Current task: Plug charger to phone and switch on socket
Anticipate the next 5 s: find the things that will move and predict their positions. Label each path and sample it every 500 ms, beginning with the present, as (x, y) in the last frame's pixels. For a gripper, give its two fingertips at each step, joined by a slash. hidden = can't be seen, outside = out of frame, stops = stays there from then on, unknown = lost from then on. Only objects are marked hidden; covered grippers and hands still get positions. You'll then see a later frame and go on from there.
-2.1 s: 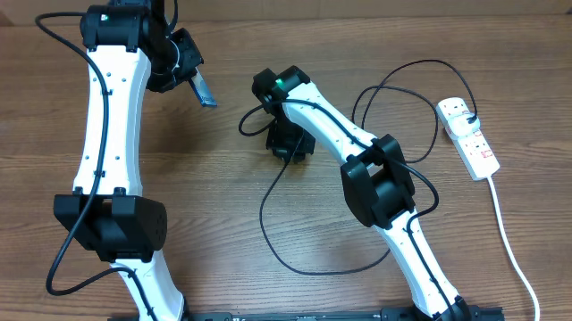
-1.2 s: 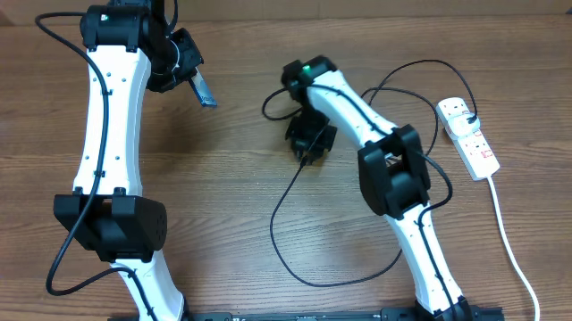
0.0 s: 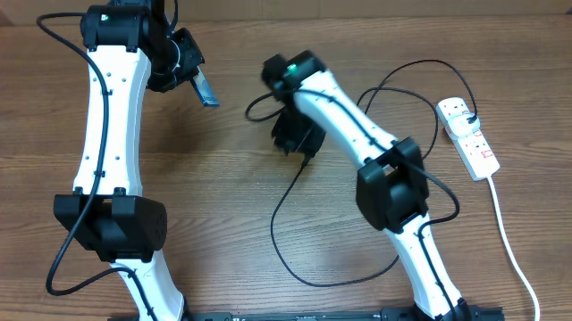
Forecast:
blue-screen Galaxy phone: (191, 63) (191, 63) (192, 62) (192, 62) (192, 62) (192, 62) (192, 61) (194, 61) (221, 40) (243, 25) (257, 28)
robot's left gripper: (195, 73)/(195, 73) (195, 74)/(195, 74) (197, 72)/(197, 72) (198, 72)/(198, 72) (198, 73)/(198, 73) (198, 73)/(198, 73) (198, 73)/(198, 73) (199, 73)/(199, 73) (226, 48)/(227, 48) (245, 21)/(245, 21) (251, 22)/(251, 22)
robot's right gripper: (293, 154)/(309, 159) (300, 163)/(318, 167) (299, 166)/(312, 170) (306, 164)/(317, 169) (300, 164)/(310, 168) (301, 169)/(311, 173) (304, 171)/(305, 171) (304, 170)/(304, 170) (296, 156)/(296, 156) (282, 140)/(282, 140) (286, 132)/(286, 132)

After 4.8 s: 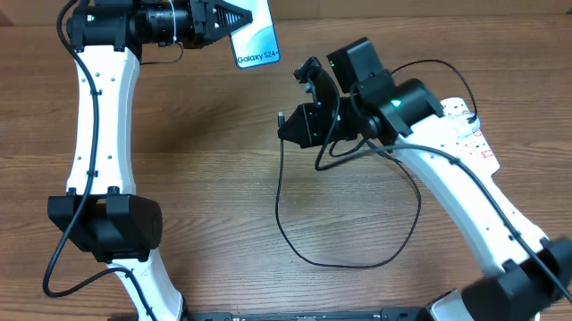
blue-screen Galaxy phone: (249, 21) (266, 36) (274, 43) stops
robot's left gripper: (249, 18)/(249, 18) (265, 33)/(265, 33) (275, 42)/(275, 42) stops
robot's right gripper: (283, 134)/(283, 134) (276, 142)/(276, 142) (280, 132)/(280, 132) (281, 120)/(281, 120) stops

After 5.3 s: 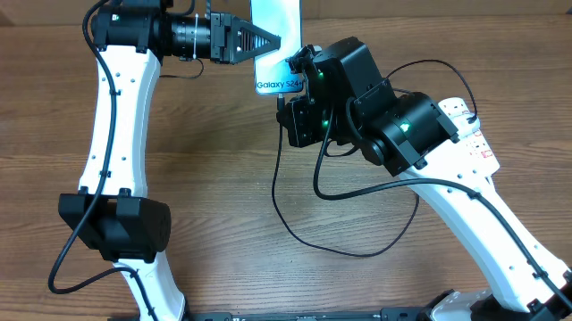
blue-screen Galaxy phone: (277, 44) (277, 44) (277, 44) (277, 44) (277, 44) (275, 45) (272, 46) (279, 70) (288, 103) (283, 112) (281, 119)
black charger cable: (374, 156) (374, 156) (374, 156) (374, 156) (374, 156) (374, 156) (373, 156) (372, 161) (372, 167) stops
robot's left gripper: (277, 41)/(277, 41) (277, 41)/(277, 41) (277, 41)/(277, 41) (277, 41)/(277, 41) (277, 41)/(277, 41) (276, 43)/(276, 43) (274, 45)/(274, 45) (270, 71)/(270, 70) (291, 108)/(291, 108) (284, 119)/(284, 119) (282, 119)/(282, 119)
robot's right gripper: (282, 117)/(282, 117) (283, 116)/(283, 116) (281, 117)/(281, 117) (281, 117)/(281, 117) (282, 116)/(282, 116) (281, 113)/(281, 113) (275, 110)/(287, 107) (280, 112)/(328, 111) (333, 101)/(380, 116) stops

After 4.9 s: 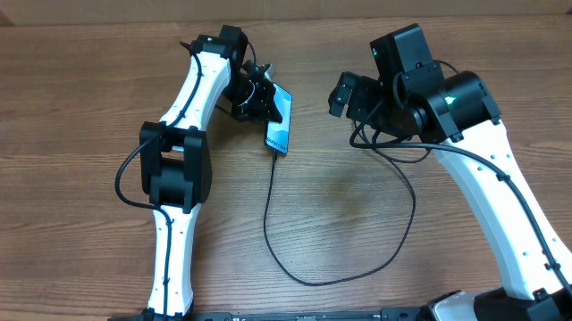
robot's left gripper: (280, 120)/(280, 120) (287, 123)/(288, 122) (280, 125)/(287, 123) (262, 129)/(288, 126) (240, 106)/(276, 98) (217, 54)/(266, 54) (188, 58)/(243, 59) stops
robot's right gripper: (333, 102)/(380, 116) (333, 102)/(380, 116) (333, 102)/(380, 117) (334, 104)/(381, 119) (398, 79)/(441, 103) (513, 61)/(552, 98) (522, 84)/(559, 117) (514, 115)/(554, 137) (496, 119)/(538, 135) (486, 127)/(526, 141) (482, 133)/(521, 148)

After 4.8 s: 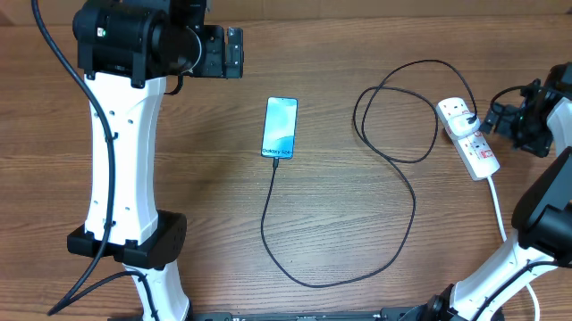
robot's right gripper: (484, 129)/(524, 144) (483, 131)/(522, 146) (483, 130)/(522, 145) (483, 131)/(523, 146) (482, 131)/(521, 146) (480, 134)/(519, 148) (475, 139)/(513, 154) (507, 109)/(552, 134) (447, 131)/(500, 142) (416, 177)/(465, 182) (416, 180)/(466, 185)

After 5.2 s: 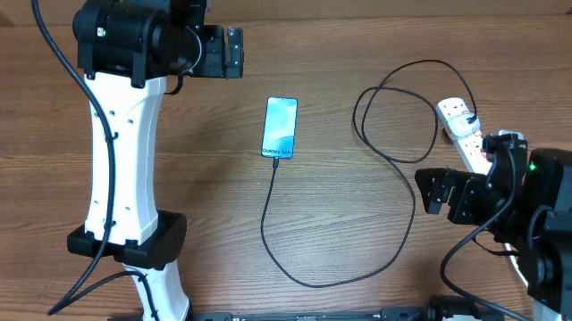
robot's right gripper: (415, 174)/(465, 176) (407, 184)/(458, 173) (403, 187)/(454, 172) (400, 186)/(450, 172) (401, 182)/(452, 168) (401, 181)/(453, 166) (397, 181)/(447, 167) (396, 185)/(443, 174) stops

